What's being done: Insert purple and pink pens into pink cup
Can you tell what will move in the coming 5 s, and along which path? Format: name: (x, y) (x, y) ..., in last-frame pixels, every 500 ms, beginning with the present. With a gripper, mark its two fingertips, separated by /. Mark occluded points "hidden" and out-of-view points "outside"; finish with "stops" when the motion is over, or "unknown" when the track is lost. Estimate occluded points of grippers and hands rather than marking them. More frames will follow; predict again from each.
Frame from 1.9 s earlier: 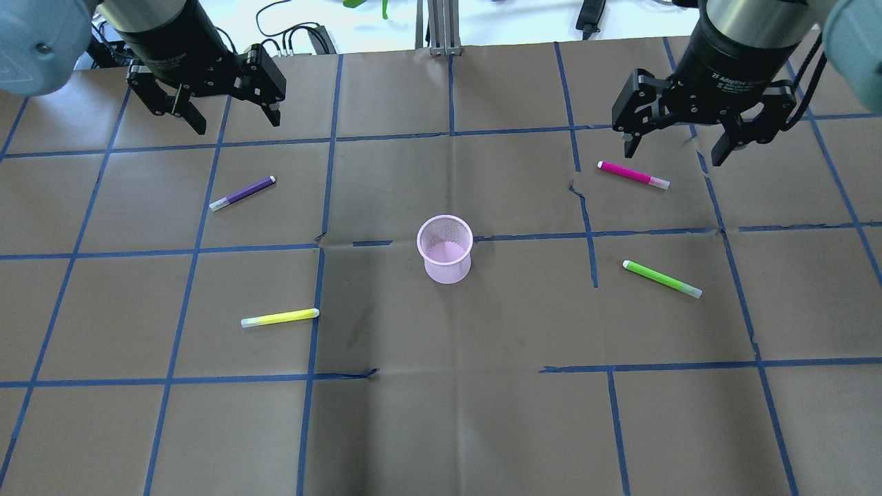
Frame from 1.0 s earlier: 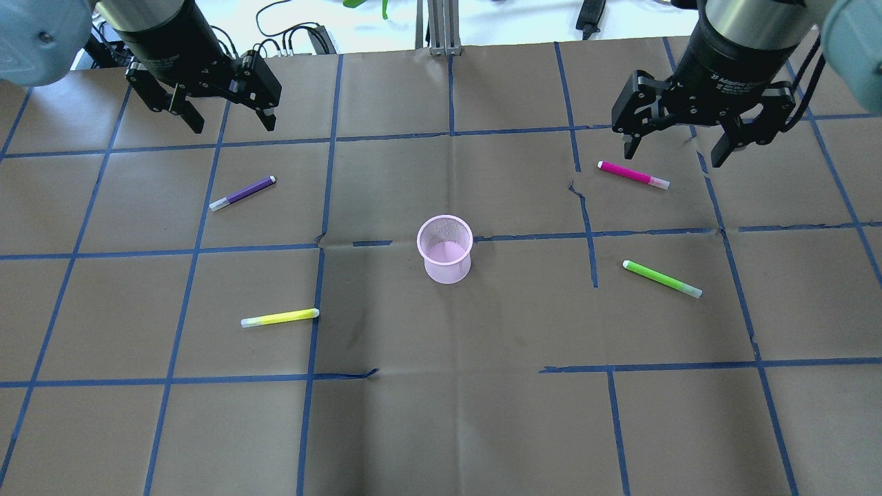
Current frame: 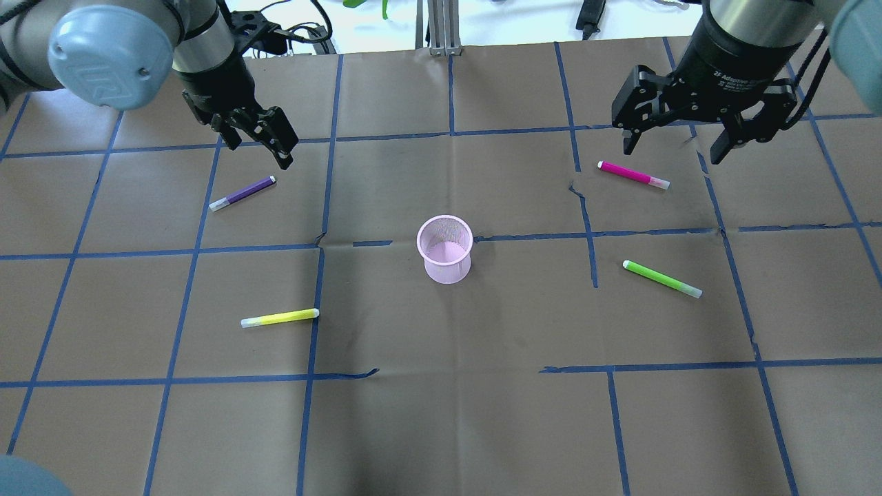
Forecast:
purple pen: (243, 193) (243, 193) (243, 193) (243, 193) (243, 193) (243, 191) (254, 180) (291, 170) (350, 171) (388, 168) (417, 177)
robot's left gripper: (239, 147)/(286, 165) (244, 133)/(273, 167) (244, 145)/(266, 177) (240, 162)/(260, 194) (251, 169)/(268, 199) (258, 179)/(264, 189) (268, 171)/(272, 177) (310, 148)/(314, 155) (366, 154)/(372, 162) (418, 141)/(426, 149) (440, 159)/(448, 164)
robot's right gripper: (629, 149)/(708, 158) (631, 151)/(710, 158) (624, 131)/(692, 118) (663, 119)/(704, 82) (697, 136)/(717, 94) (691, 155)/(705, 116) (660, 167)/(673, 129) (634, 174)/(644, 136) (623, 186)/(632, 149) (625, 185)/(632, 153) (633, 175)/(636, 162)

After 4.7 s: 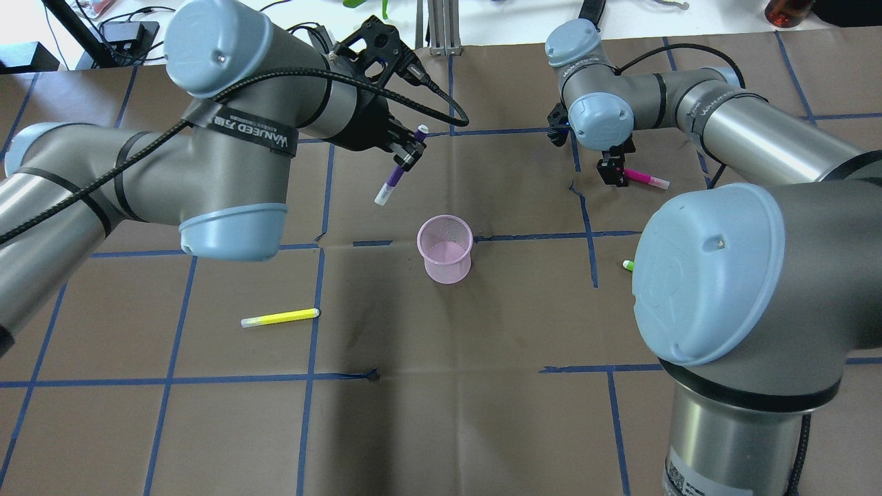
purple pen: (401, 165) (428, 185) (455, 205) (464, 217) (452, 240) stops
pink pen: (634, 175) (635, 173) (635, 171) (635, 171) (637, 169) (638, 163) (647, 124) (644, 111) (635, 110) (563, 139) (488, 167)
robot's left gripper: (428, 145)/(437, 152) (450, 166)/(458, 171) (466, 183)/(474, 188) (474, 193)/(482, 198) (467, 196)/(488, 210) (449, 181)/(490, 206) (401, 163)/(452, 182) (299, 150)/(362, 149) (223, 163)/(293, 154) (210, 152)/(281, 142) (209, 148)/(280, 139)
robot's right gripper: (629, 180)/(633, 158) (634, 173)/(636, 165) (634, 175)/(636, 165) (634, 174)/(635, 166) (634, 173)/(635, 166) (638, 159)/(639, 152) (647, 124)/(647, 116) (643, 104)/(643, 94) (639, 109)/(638, 99) (564, 143)/(564, 133) (463, 180)/(465, 169)

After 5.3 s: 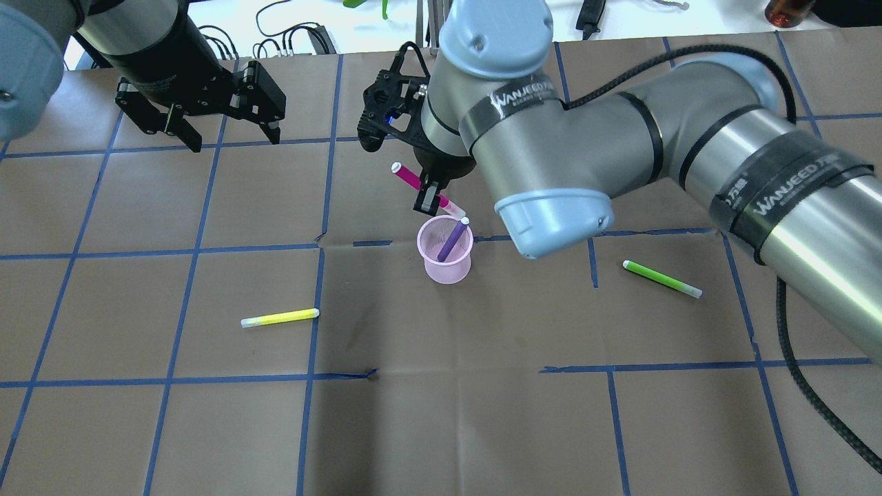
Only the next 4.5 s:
pink pen: (429, 192) (428, 213) (427, 235) (432, 244) (439, 248) stops
robot's right gripper: (427, 195)/(431, 185) (417, 223)/(421, 213) (419, 244)/(424, 233) (412, 247)/(430, 212) (437, 178)/(480, 146) (522, 147)/(576, 137) (595, 142)/(663, 140) (612, 139)/(688, 141) (624, 133)/(700, 137) (628, 131)/(704, 136)

